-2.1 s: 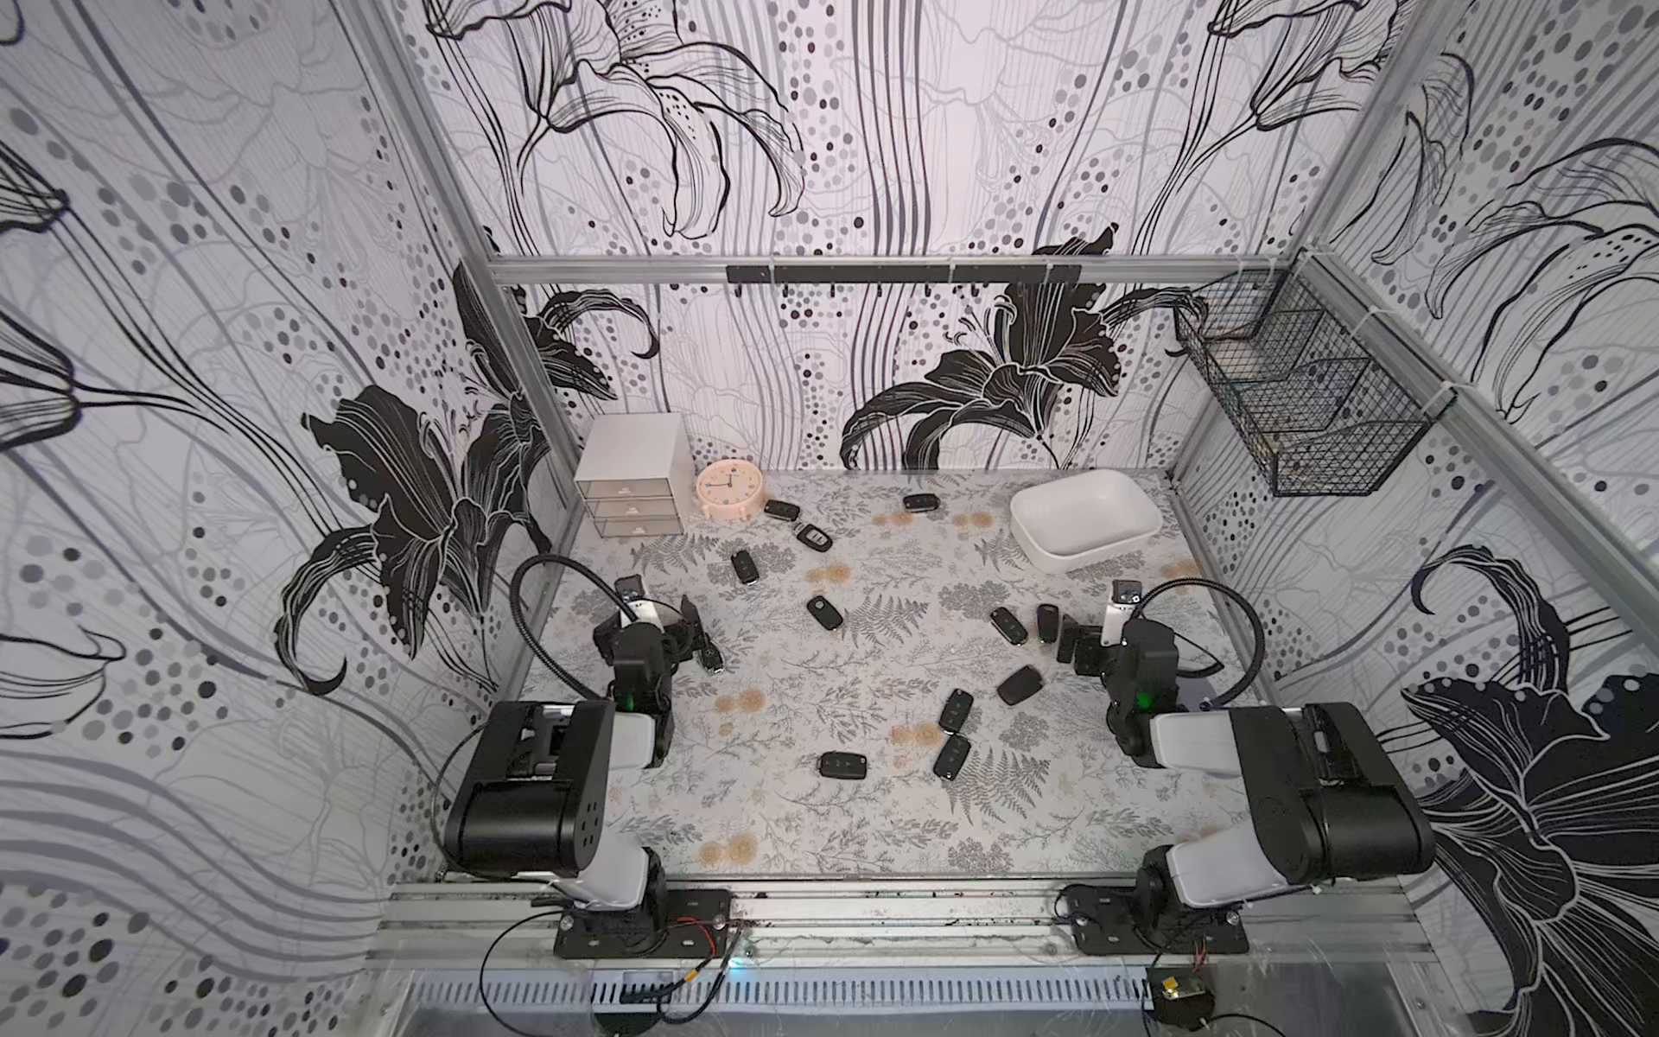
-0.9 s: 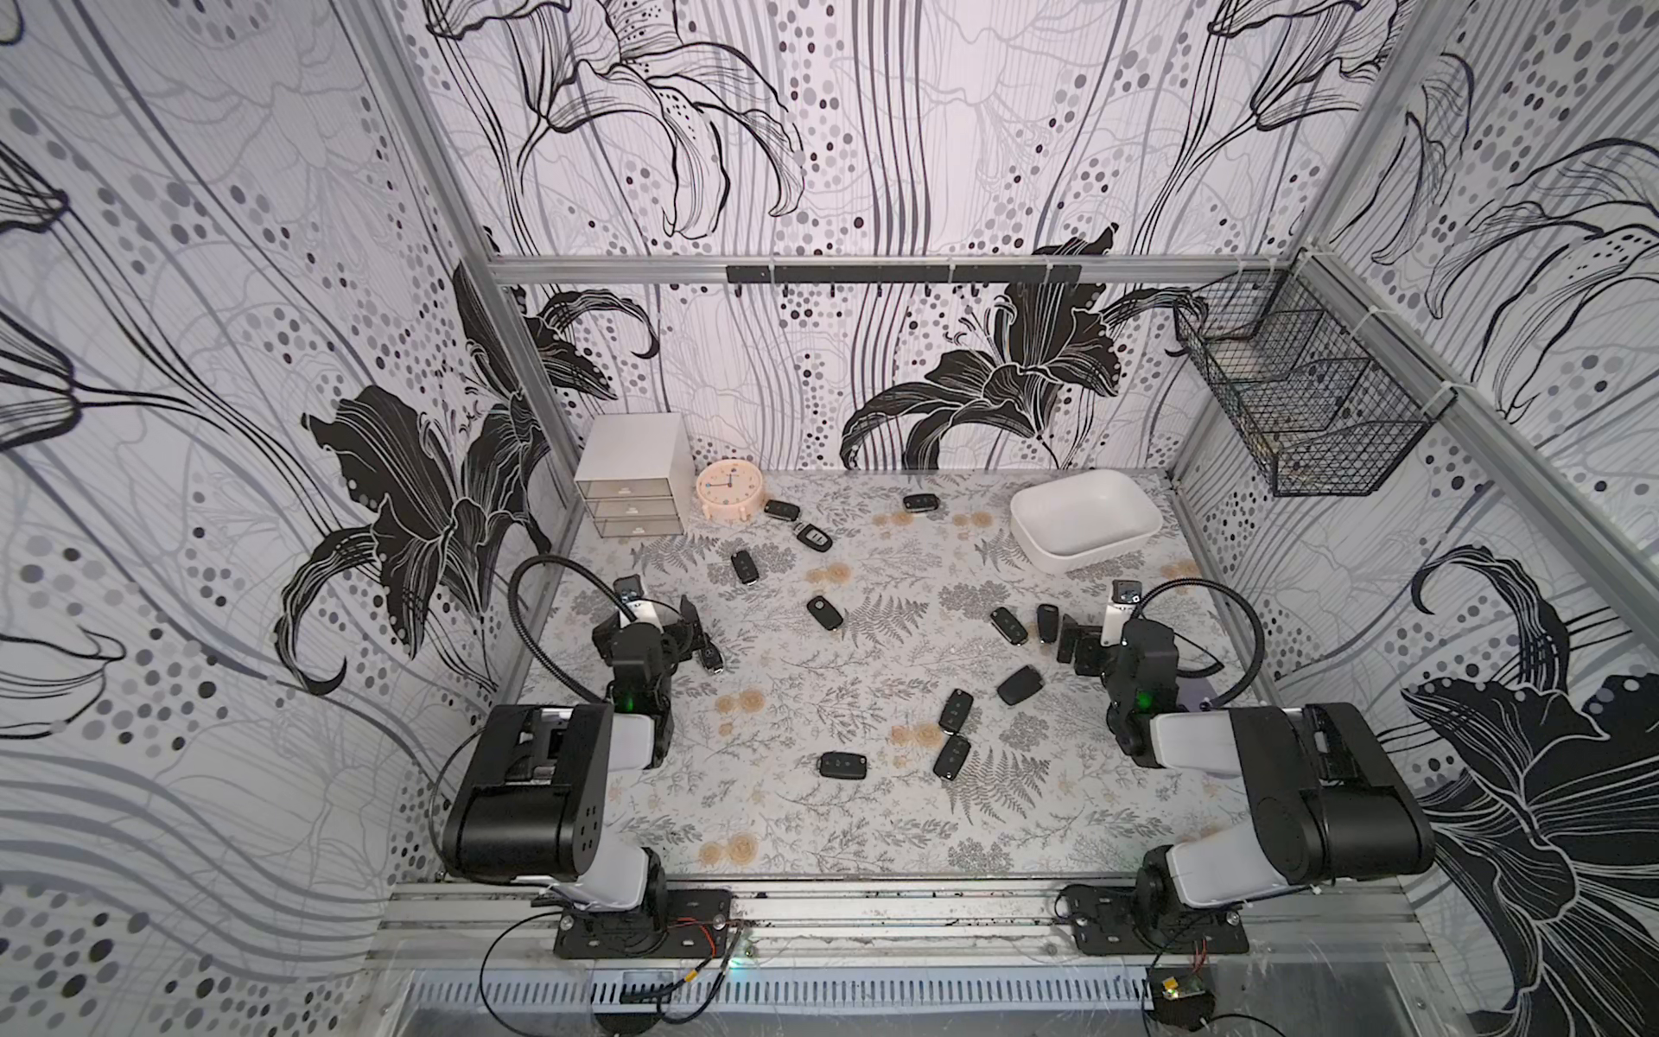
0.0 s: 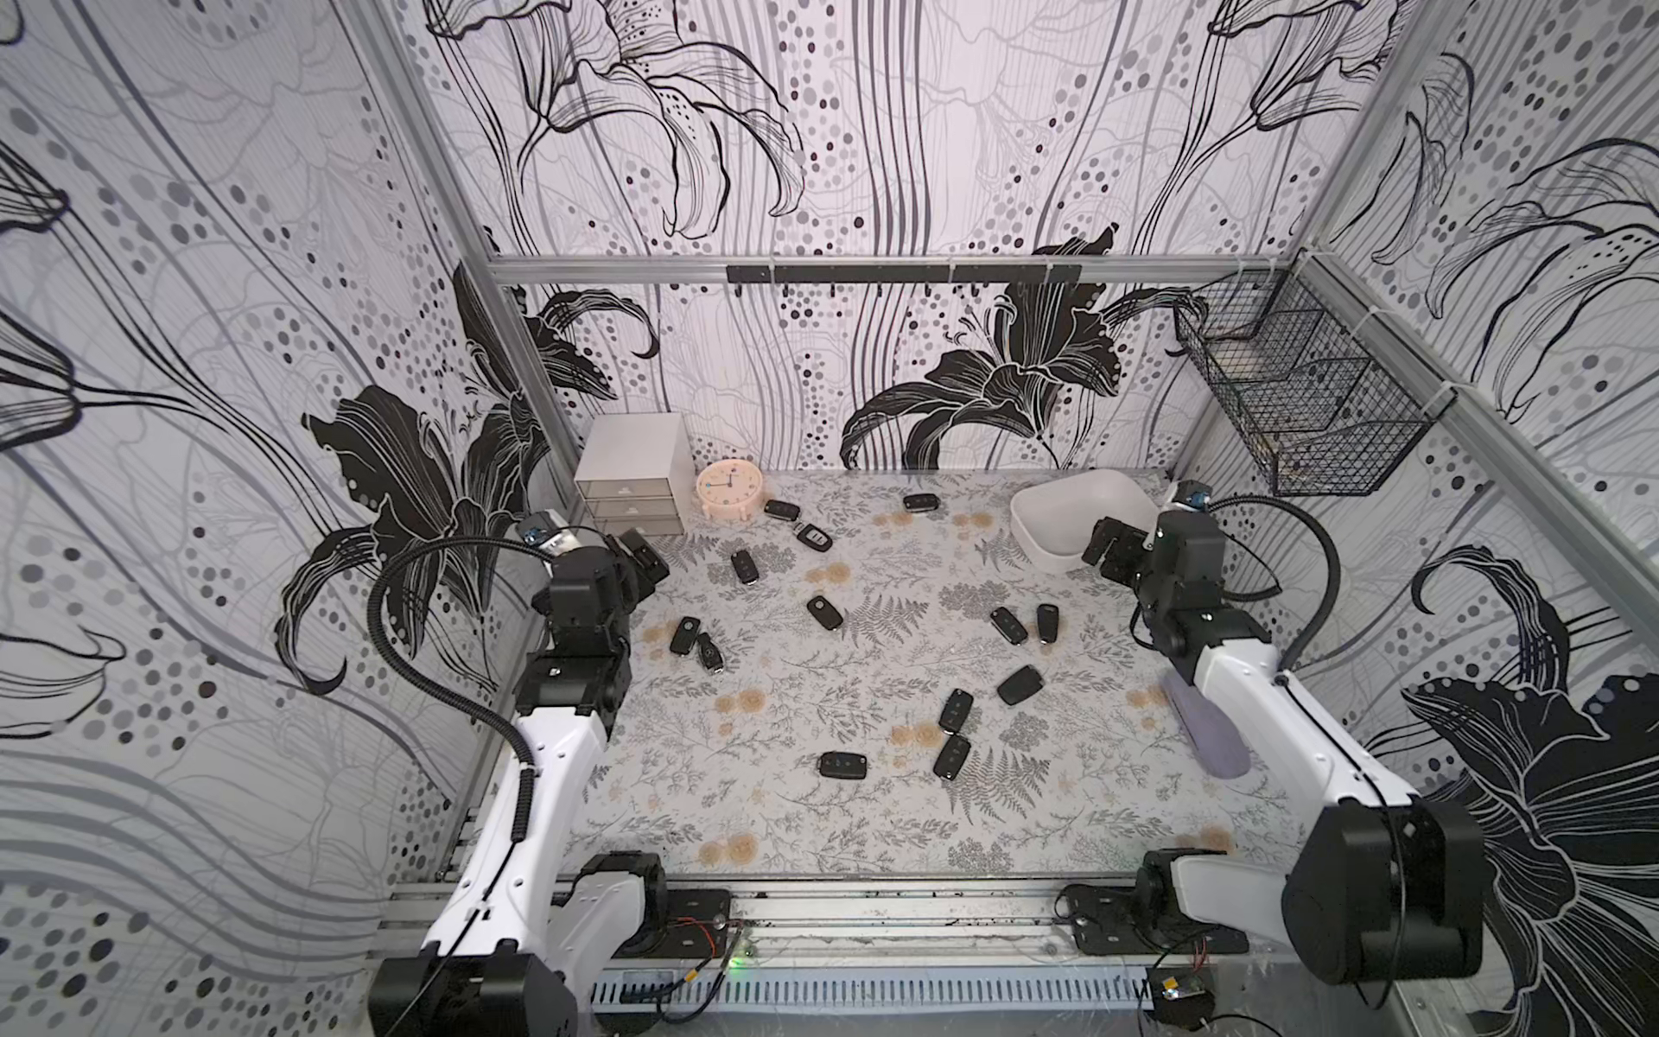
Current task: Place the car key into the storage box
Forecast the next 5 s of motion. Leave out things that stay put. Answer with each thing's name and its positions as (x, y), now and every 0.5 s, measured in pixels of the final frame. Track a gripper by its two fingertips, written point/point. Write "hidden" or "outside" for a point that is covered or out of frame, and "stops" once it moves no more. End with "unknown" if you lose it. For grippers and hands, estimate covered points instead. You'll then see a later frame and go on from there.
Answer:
white storage box: (1083, 518) (1083, 518) (1083, 518) (1083, 518) (1071, 521) (1047, 522) (1024, 523) (967, 580) (936, 636) (919, 656) (902, 661)
black car key: (954, 710) (954, 710) (954, 710) (954, 710) (954, 710) (954, 710) (954, 710) (954, 710) (950, 717) (943, 732) (943, 747)
robot's left gripper: (576, 575)/(638, 534) (620, 605)/(680, 567) (623, 606)/(682, 567) (628, 594)/(686, 556) (628, 595)/(686, 556) (627, 610)/(685, 569) (629, 615)/(686, 574) (621, 616)/(680, 574) (620, 616)/(680, 576) (621, 625)/(682, 585) (623, 632)/(684, 592)
robot's right gripper: (1098, 525)/(1162, 550) (1041, 512)/(1097, 527) (1012, 522)/(1051, 526) (992, 537)/(1013, 538) (984, 538)/(994, 538) (980, 536)/(983, 536) (959, 525)/(962, 525) (874, 590)/(878, 590) (853, 649)/(857, 649) (849, 675)/(853, 674) (824, 666)/(827, 666)

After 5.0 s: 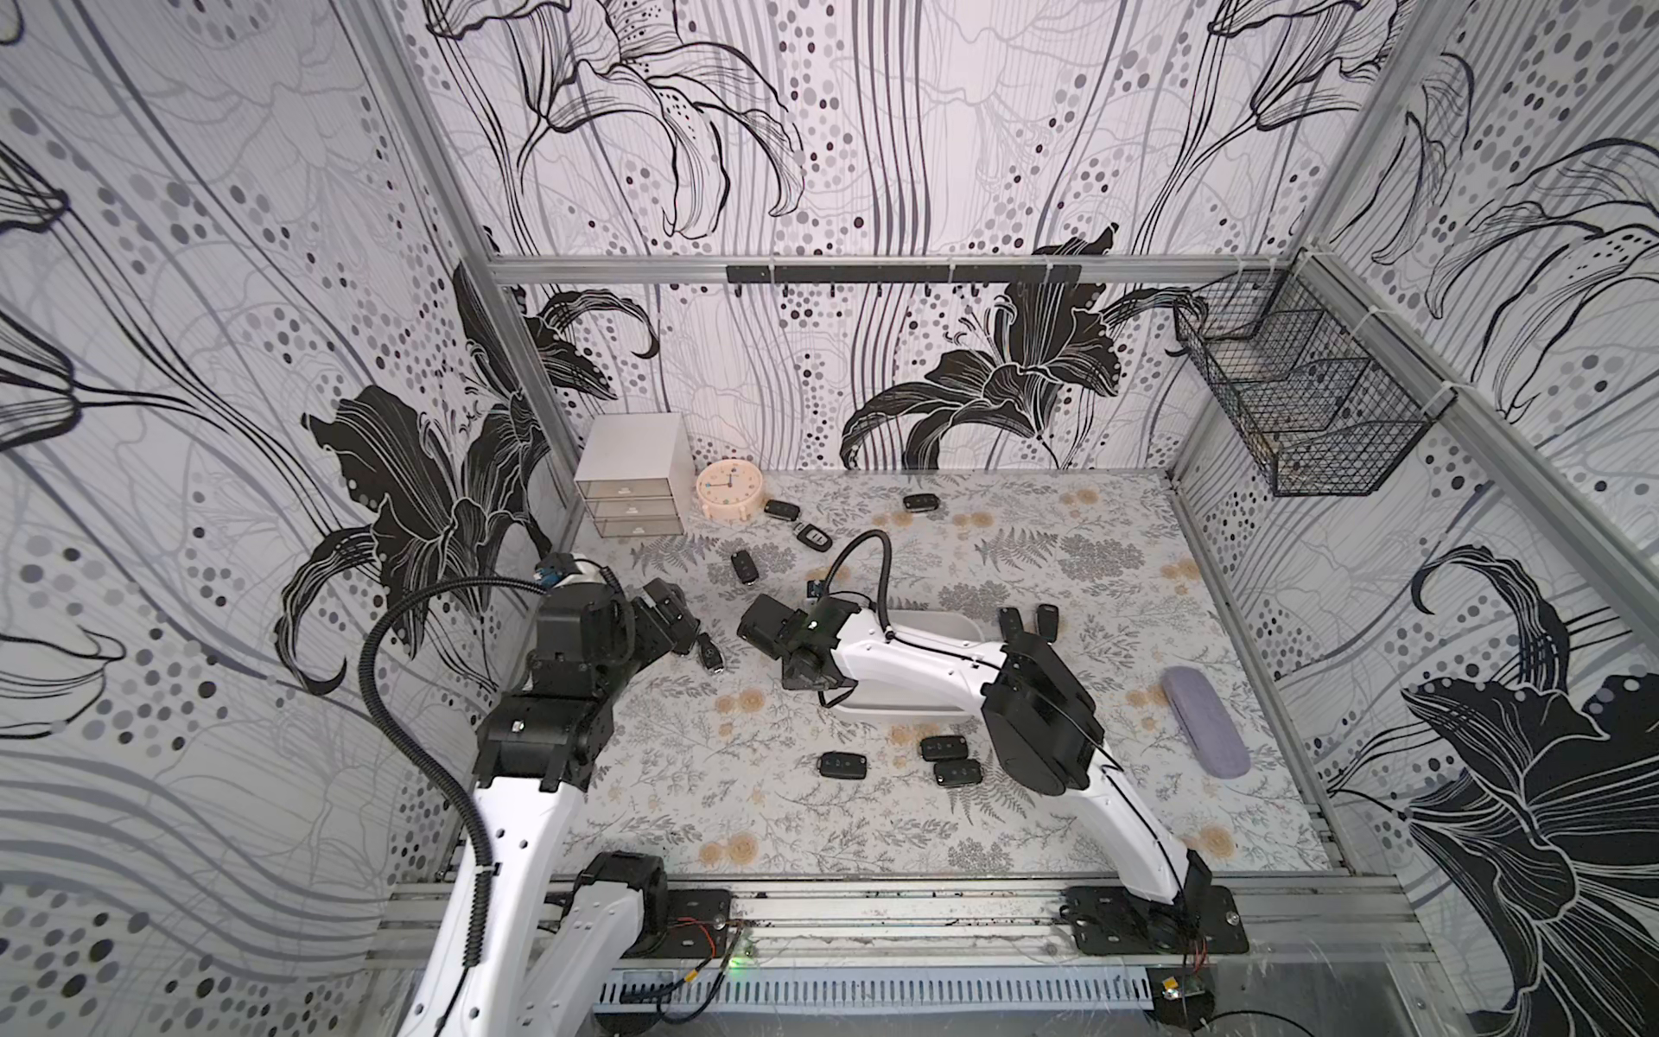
black car key: (1011, 622) (1011, 622) (1011, 622) (1011, 622) (1011, 622) (1011, 622) (1010, 623) (1010, 627) (1004, 629) (961, 640) (950, 650)
robot's left gripper: (623, 632)/(684, 592) (626, 630)/(689, 591) (662, 630)/(722, 593) (713, 636)/(774, 605) (748, 609)/(808, 587) (782, 594)/(840, 575) (786, 595)/(843, 575) (787, 592)/(844, 573) (780, 595)/(838, 576) (771, 609)/(829, 591) (759, 618)/(818, 599)
robot's right gripper: (824, 666)/(827, 666) (787, 663)/(836, 662) (828, 654)/(895, 645) (905, 650)/(972, 650) (985, 627)/(1045, 642) (988, 621)/(1031, 630) (990, 617)/(1027, 623) (1000, 623)/(1020, 625) (1004, 615)/(1026, 619) (946, 635)/(969, 636) (939, 647)/(961, 647)

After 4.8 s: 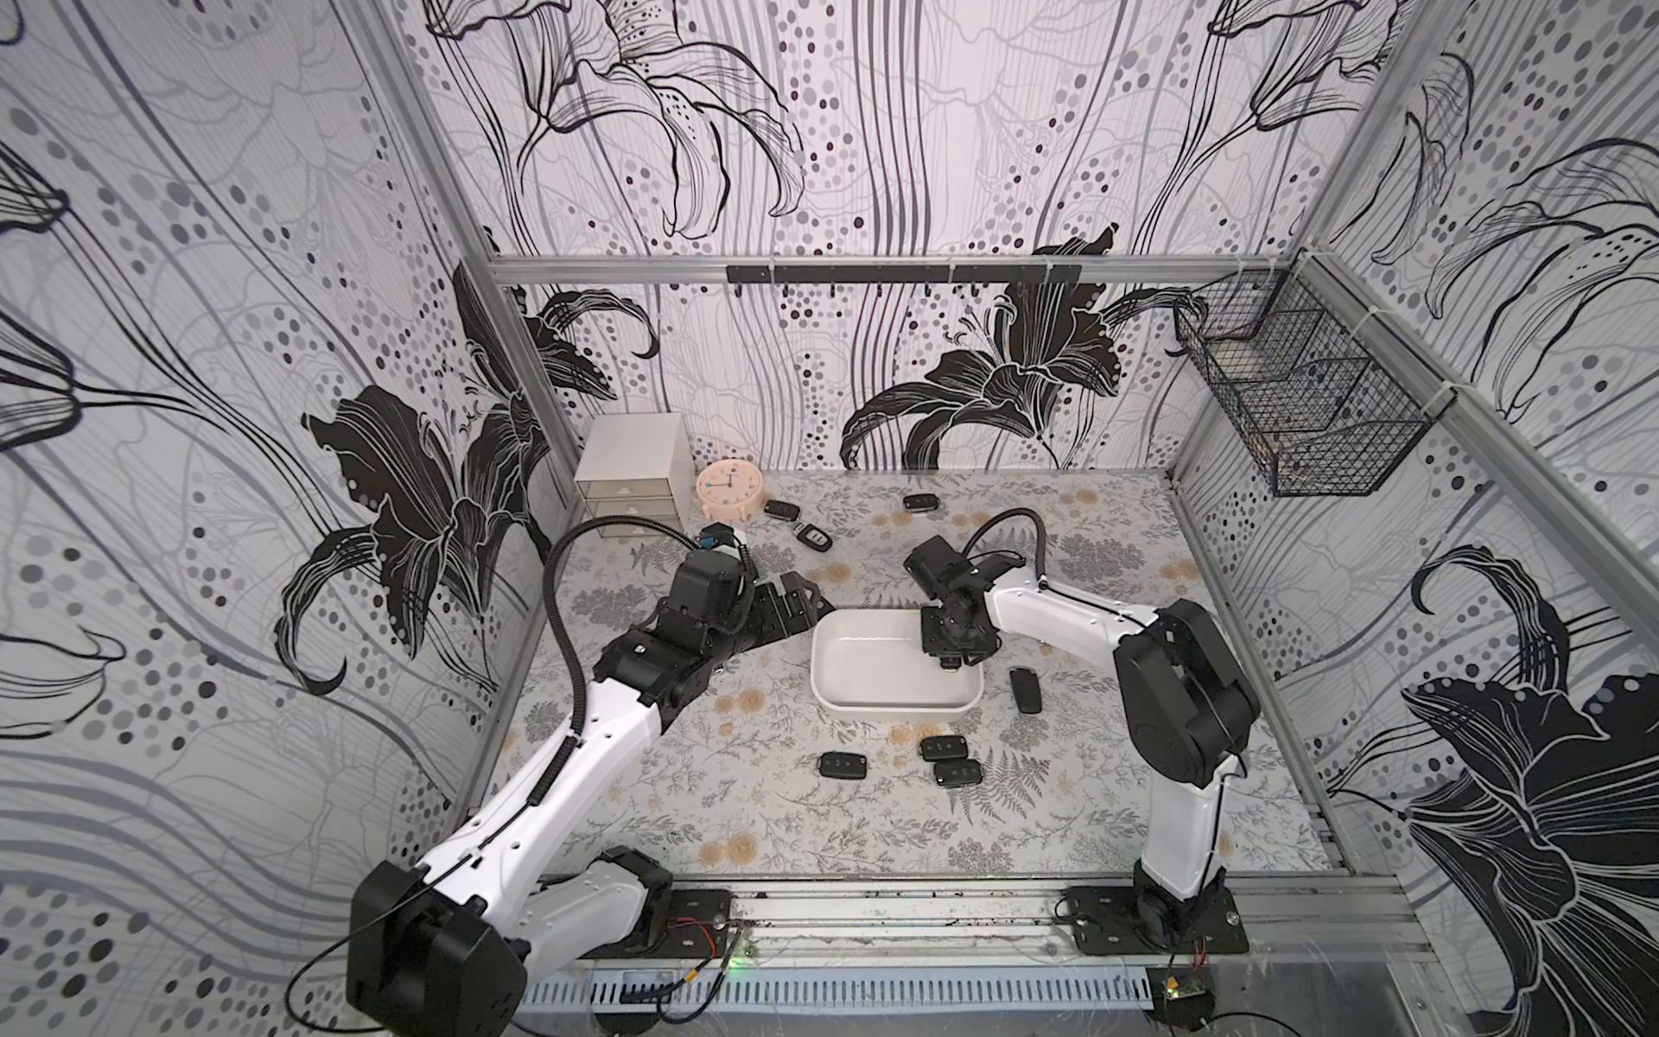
black car key: hidden hidden hidden hidden hidden (684, 635) (683, 636) (682, 637) (742, 636) (818, 634) (890, 637)
robot's left gripper: (764, 613)/(822, 594) (758, 620)/(817, 600) (746, 625)/(806, 605) (690, 639)/(749, 608) (645, 638)/(696, 610) (659, 623)/(703, 606) (663, 641)/(704, 626) (670, 637)/(689, 631) (686, 618)/(706, 611) (800, 614)/(821, 609) (877, 631)/(897, 627)
robot's right gripper: (940, 645)/(962, 645) (936, 648)/(965, 648) (926, 623)/(974, 626) (910, 610)/(971, 615) (884, 607)/(938, 606) (870, 590)/(924, 589) (864, 590)/(918, 590) (861, 596)/(915, 595) (864, 601)/(917, 600) (909, 630)/(964, 631) (959, 651)/(1018, 656)

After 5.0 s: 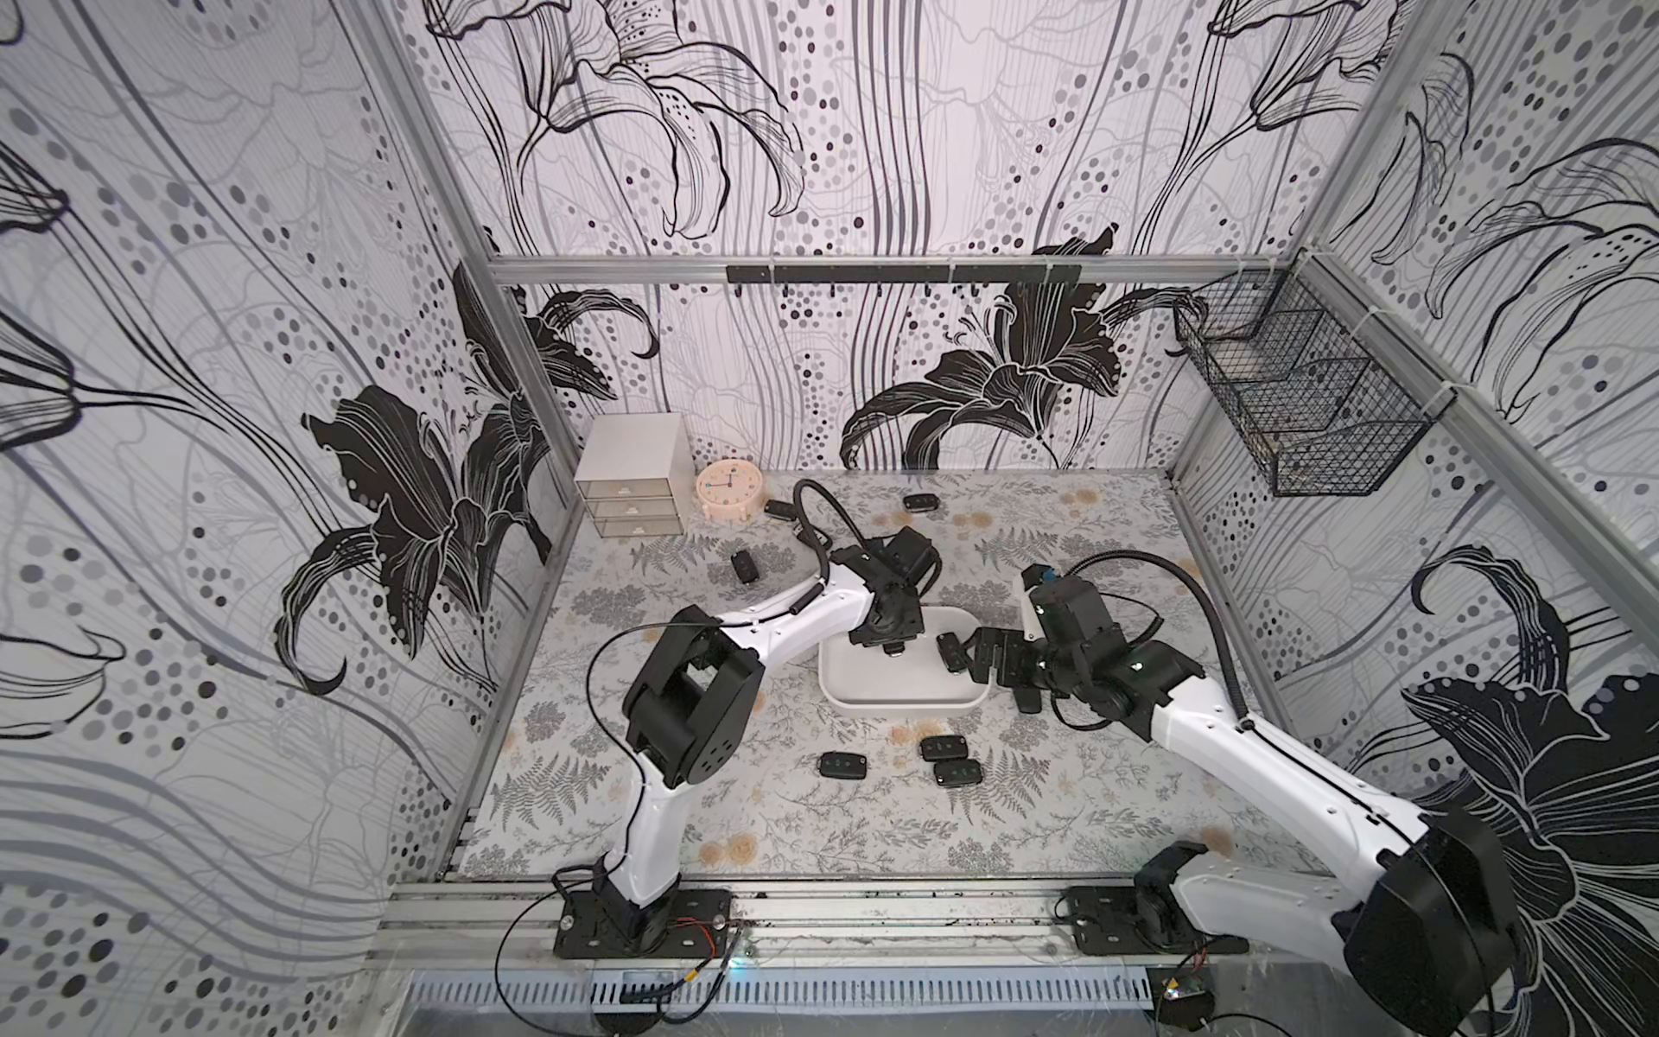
black car key: (894, 638) (913, 645) (925, 649) stops
robot's left gripper: (880, 631)/(900, 627) (906, 638)/(925, 634) (916, 647)/(935, 644) (915, 647)/(938, 643) (914, 643)/(944, 638) (893, 615)/(954, 603) (862, 611)/(927, 602) (845, 608)/(910, 602) (840, 605)/(905, 597) (837, 603)/(902, 595) (826, 606)/(890, 594)
robot's right gripper: (961, 652)/(1020, 657) (972, 660)/(1033, 667) (973, 660)/(1034, 667) (975, 664)/(1036, 671) (975, 663)/(1036, 670) (989, 653)/(1049, 666) (1011, 657)/(1066, 674) (1030, 634)/(1079, 651) (1028, 615)/(1066, 627) (1034, 615)/(1054, 621) (1015, 603)/(1036, 609)

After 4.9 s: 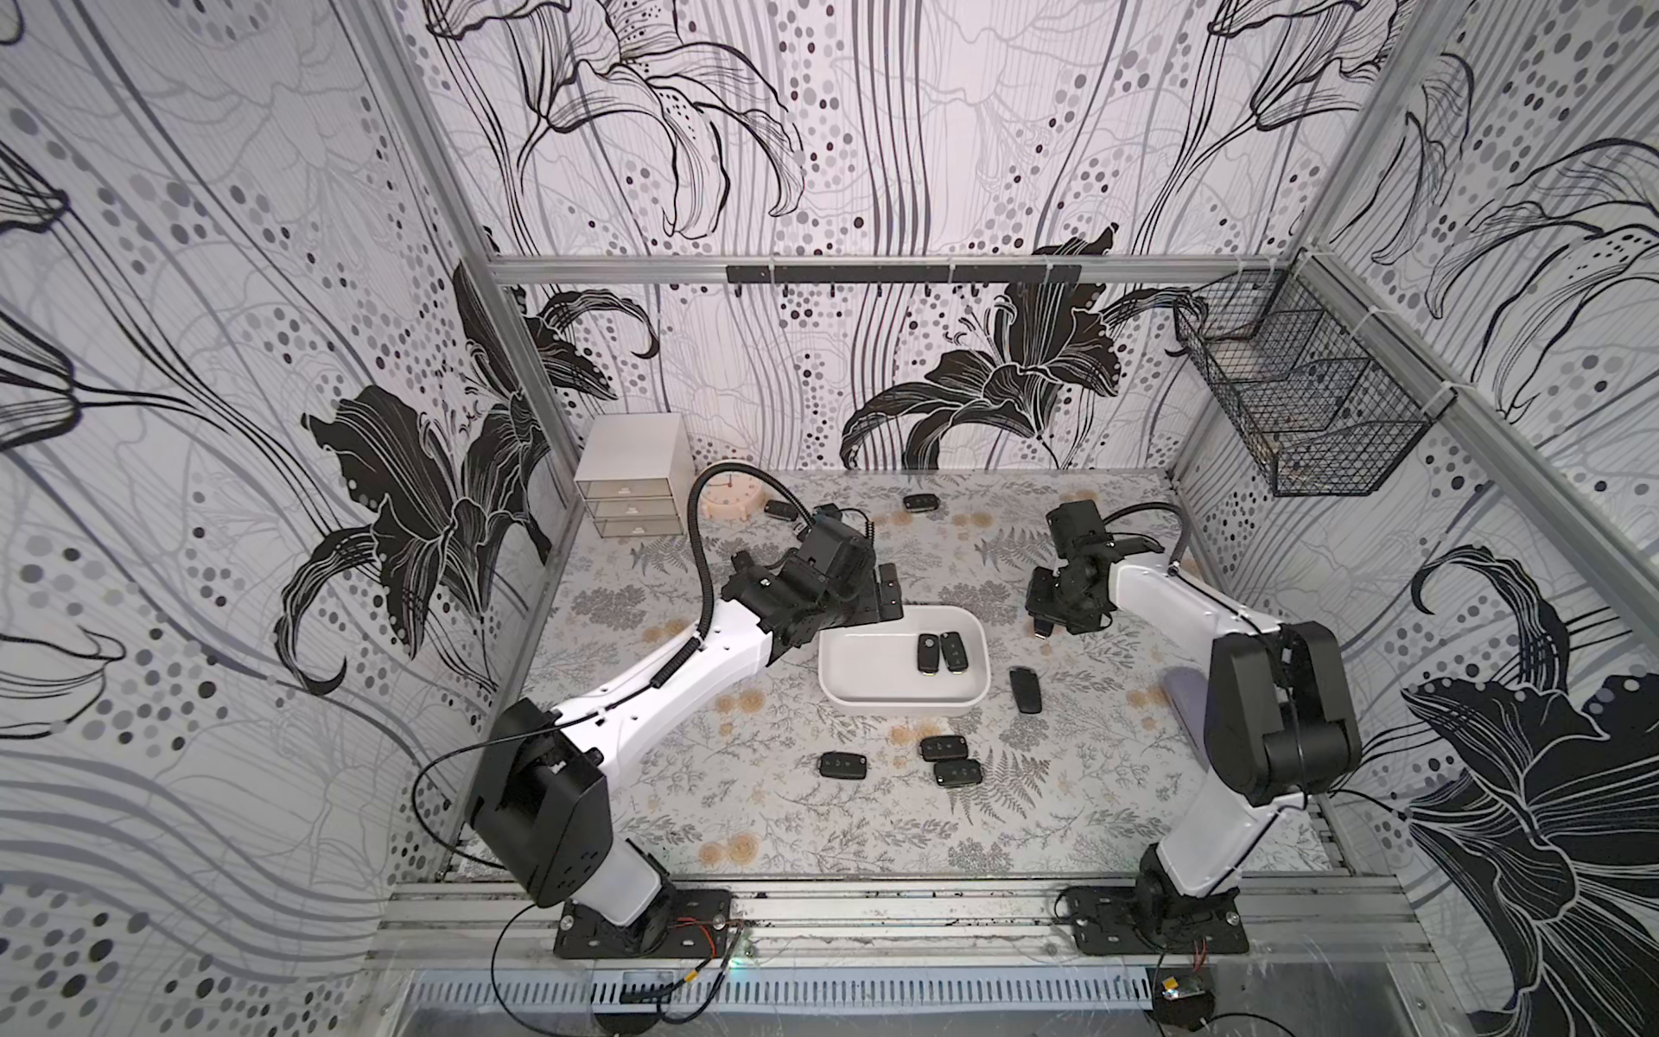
black car key: (1042, 617) (957, 635) (914, 639) stops
robot's left gripper: (834, 601)/(898, 591) (799, 606)/(862, 591) (778, 615)/(842, 598) (767, 621)/(832, 603) (766, 622)/(831, 603) (763, 622)/(828, 603) (733, 639)/(792, 610) (746, 672)/(793, 636) (802, 746)/(835, 707) (827, 789)/(853, 750) (833, 790)/(854, 755)
robot's right gripper: (1033, 609)/(1055, 615) (947, 623)/(969, 626) (893, 633)/(914, 634) (896, 638)/(917, 639) (899, 644)/(928, 645) (890, 633)/(928, 635) (876, 630)/(937, 634) (888, 666)/(950, 660) (914, 694)/(974, 680) (931, 708)/(989, 689) (933, 711)/(990, 691)

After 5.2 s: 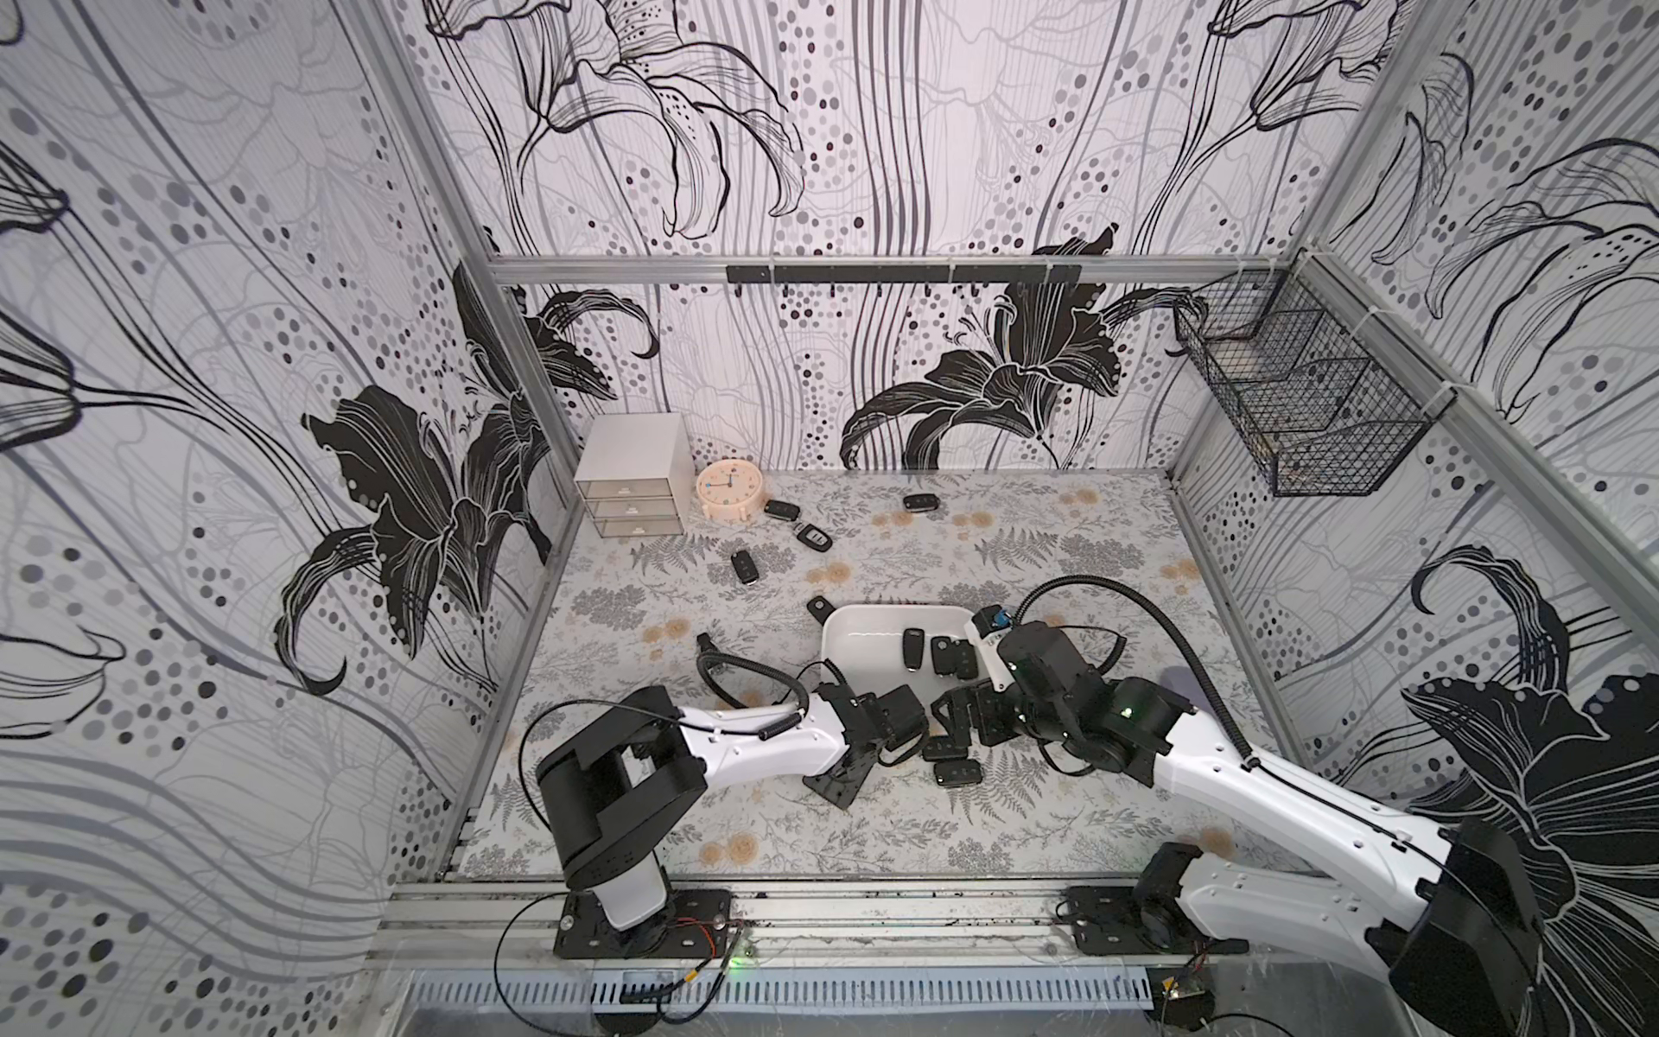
black car key: (842, 765) (834, 756) (839, 682) (866, 642) (884, 645) stops
robot's left gripper: (835, 784)/(850, 760) (819, 768)/(834, 747) (826, 669)/(845, 654) (857, 639)/(878, 632) (874, 643)/(895, 641) (881, 646)/(901, 645) (877, 646)/(907, 645) (874, 625)/(920, 619) (855, 617)/(915, 604) (836, 620)/(898, 602) (817, 630)/(879, 608)
robot's right gripper: (933, 711)/(990, 691) (934, 714)/(992, 694) (946, 706)/(1007, 695) (960, 702)/(1025, 702) (963, 698)/(1029, 702) (962, 697)/(1028, 702) (959, 702)/(1024, 706) (946, 744)/(1007, 737) (928, 770)/(983, 752) (921, 799)/(965, 774) (925, 803)/(956, 779)

